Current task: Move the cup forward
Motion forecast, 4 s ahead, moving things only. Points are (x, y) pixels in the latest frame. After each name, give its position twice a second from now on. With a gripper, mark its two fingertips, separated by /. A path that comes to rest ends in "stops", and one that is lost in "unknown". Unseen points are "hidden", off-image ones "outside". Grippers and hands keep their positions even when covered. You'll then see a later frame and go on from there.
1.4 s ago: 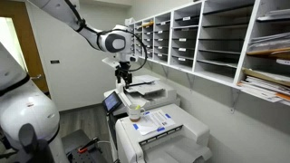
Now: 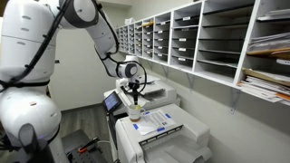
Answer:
white mug with brown base: (135, 113) (135, 113) (135, 113) (137, 112) (145, 108) (153, 110) (157, 114) stops
gripper: (136, 104)/(135, 99) (134, 105)/(134, 100) (134, 108)/(134, 104) (136, 106)/(137, 105) (144, 101)/(144, 101) (153, 103)/(153, 103) (158, 106)/(158, 106) (158, 108)/(159, 106) (157, 102)/(158, 98)

